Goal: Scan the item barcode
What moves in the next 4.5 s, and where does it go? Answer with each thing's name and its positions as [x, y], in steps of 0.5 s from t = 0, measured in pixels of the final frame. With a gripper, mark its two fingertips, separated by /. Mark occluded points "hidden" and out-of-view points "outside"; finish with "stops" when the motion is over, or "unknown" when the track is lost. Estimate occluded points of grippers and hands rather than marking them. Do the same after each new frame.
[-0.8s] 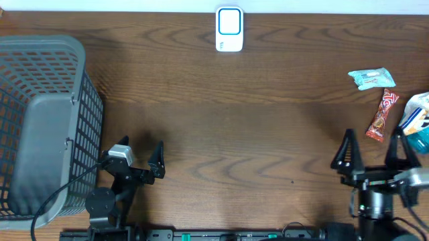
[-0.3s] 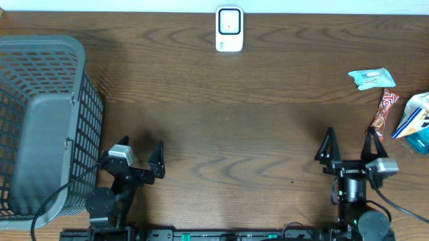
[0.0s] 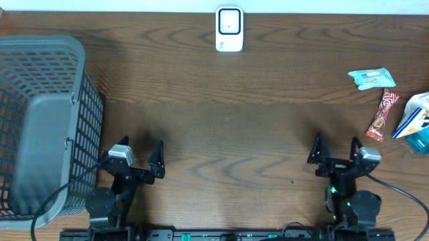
robot's left gripper: [129, 137]/[161, 143] [129, 137]/[161, 143] [129, 137]/[161, 143] [114, 137]/[148, 136] stops

